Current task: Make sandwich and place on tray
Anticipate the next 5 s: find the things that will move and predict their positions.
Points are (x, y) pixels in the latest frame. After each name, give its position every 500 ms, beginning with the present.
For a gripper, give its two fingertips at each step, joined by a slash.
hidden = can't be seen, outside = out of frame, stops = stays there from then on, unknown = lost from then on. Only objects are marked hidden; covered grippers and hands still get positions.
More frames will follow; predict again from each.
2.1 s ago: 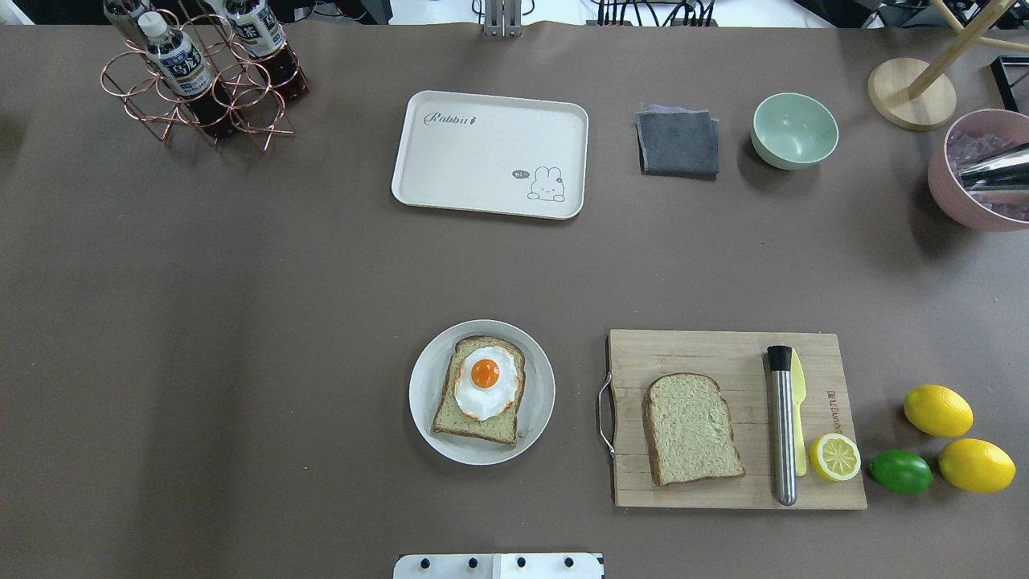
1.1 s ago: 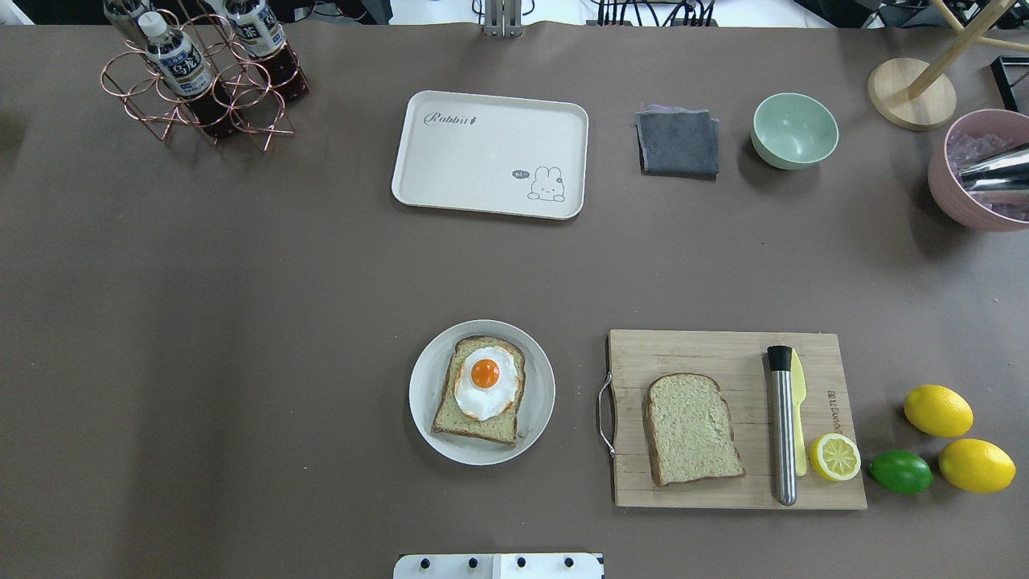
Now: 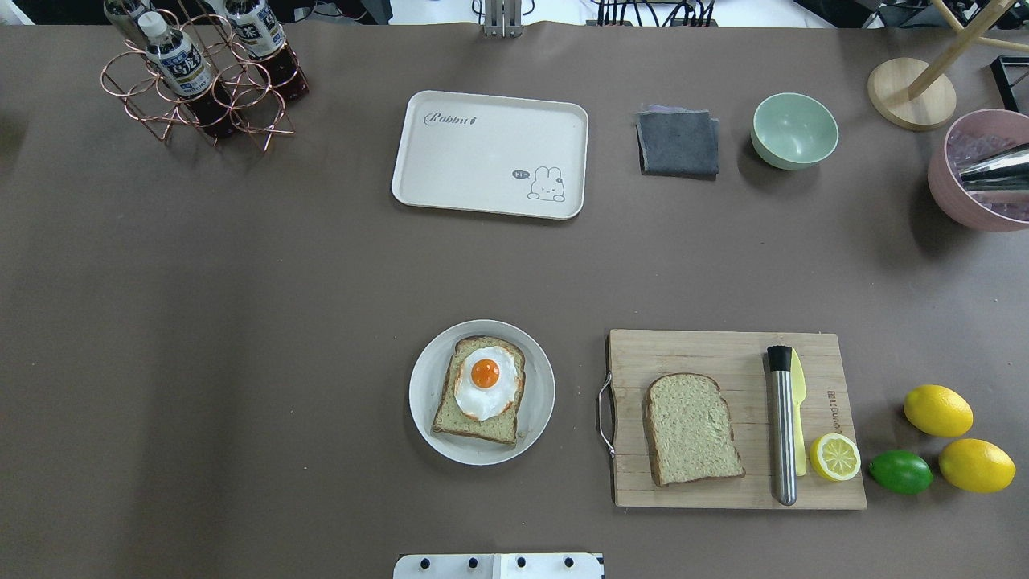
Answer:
plain bread slice: (693, 429) (693, 429) (693, 429) (693, 429) (693, 429) (693, 429) (693, 429) (693, 429) (691, 429) (686, 428) (666, 419)
robot's right gripper: outside (1002, 283)/outside (886, 298)/(929, 290) (798, 346)/(845, 347) (721, 384)/(773, 390) (698, 401)/(751, 405) (697, 414)/(747, 417) (698, 420)/(742, 423) (701, 423)/(735, 425) (715, 424)/(719, 424) (704, 407)/(708, 407)

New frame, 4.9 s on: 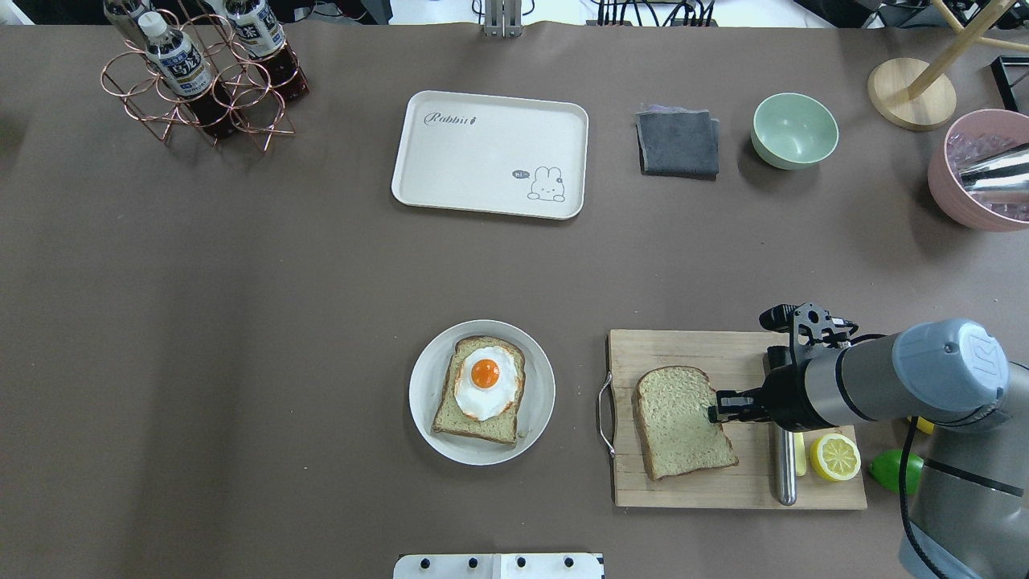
plain bread slice: (683, 423) (621, 410) (558, 398) (496, 385) (472, 391) stops
robot's left gripper: outside outside outside outside outside outside outside outside outside (40, 298)/(89, 291) (175, 319)/(227, 311)
robot's right gripper: (710, 414)/(714, 414) (666, 388)/(670, 389) (590, 373)/(592, 374) (528, 382)/(531, 383) (500, 391)/(502, 392) (505, 385)/(507, 386) (502, 380)/(517, 386) (500, 360)/(547, 381) (538, 310)/(592, 332) (618, 279)/(673, 296) (659, 267)/(713, 283)

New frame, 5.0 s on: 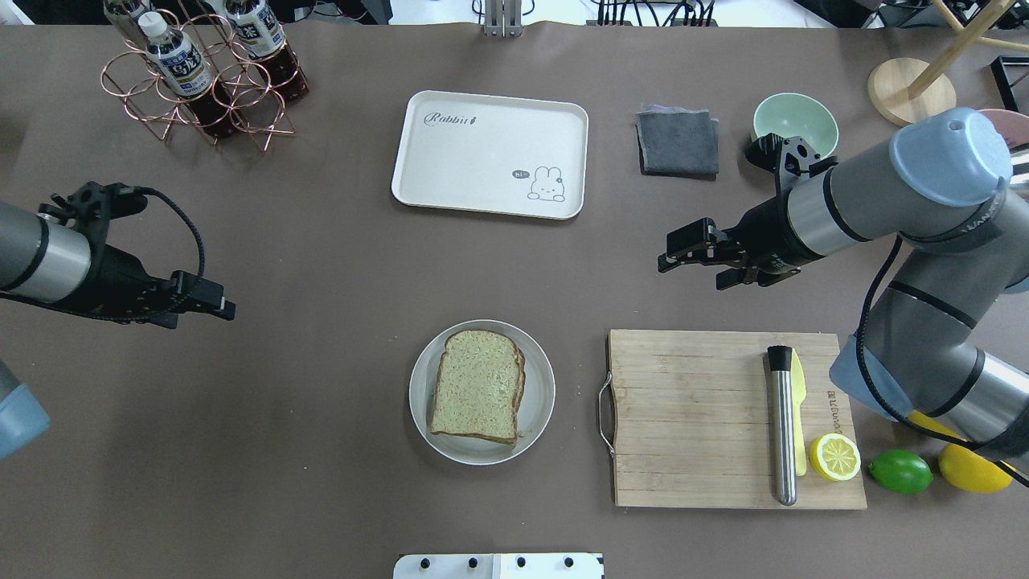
plain bread slice: (476, 386) (476, 386) (476, 386) (476, 386) (476, 386) (476, 386) (474, 387) (476, 318) (479, 243) (481, 176) (485, 144)
round white plate: (482, 392) (482, 392) (482, 392) (482, 392) (482, 392) (482, 392) (481, 392) (480, 325) (480, 251) (480, 185) (484, 152)
bread slice with egg topping: (479, 391) (479, 391) (479, 391) (479, 391) (479, 391) (479, 391) (478, 392) (478, 325) (479, 251) (480, 185) (482, 152)
robot's left gripper: (178, 319)/(230, 311) (284, 346)/(340, 339) (362, 370)/(419, 369) (385, 379)/(432, 378) (392, 387)/(431, 386) (404, 394)/(428, 392) (417, 396)/(418, 396) (420, 376)/(421, 376) (414, 282)/(415, 282) (415, 190)/(416, 189) (425, 159)/(427, 159)
robot's right gripper: (660, 267)/(714, 283) (703, 266)/(756, 278) (728, 271)/(781, 280) (731, 273)/(784, 283) (732, 274)/(784, 283) (734, 271)/(787, 281) (750, 256)/(803, 269) (780, 243)/(831, 254) (845, 252)/(895, 259) (873, 258)/(923, 264) (875, 254)/(925, 260)

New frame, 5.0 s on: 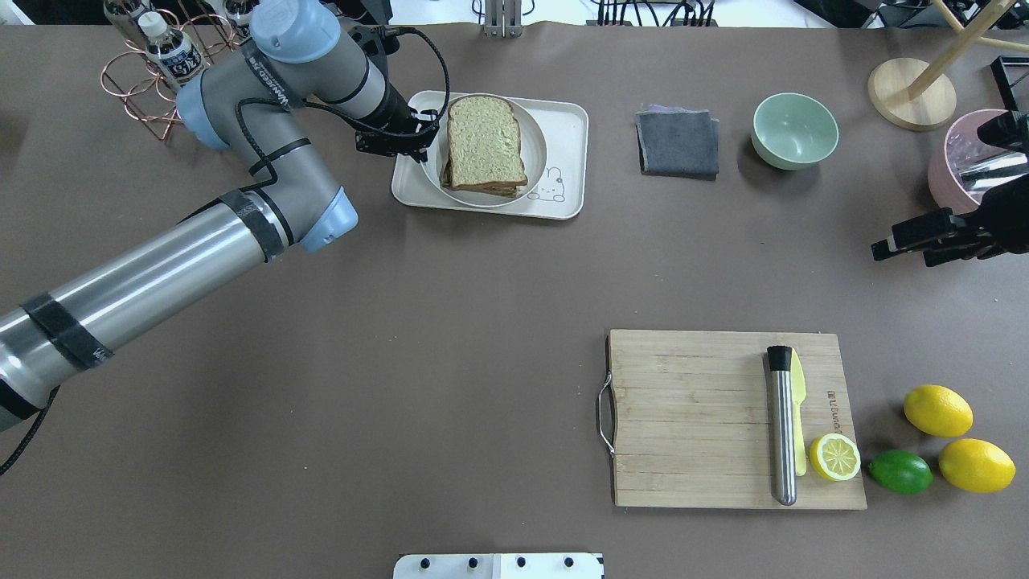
robot's left gripper: (426, 159)/(427, 159) (432, 151)/(433, 151) (430, 155)/(443, 152) (372, 155)/(417, 139) (220, 134)/(273, 126) outside/(64, 97) outside outside outside outside outside
robot's right gripper: (875, 255)/(925, 260) (871, 255)/(921, 260) (872, 253)/(923, 258) (876, 250)/(927, 255) (896, 239)/(947, 243) (958, 227)/(1012, 226) outside outside outside outside outside

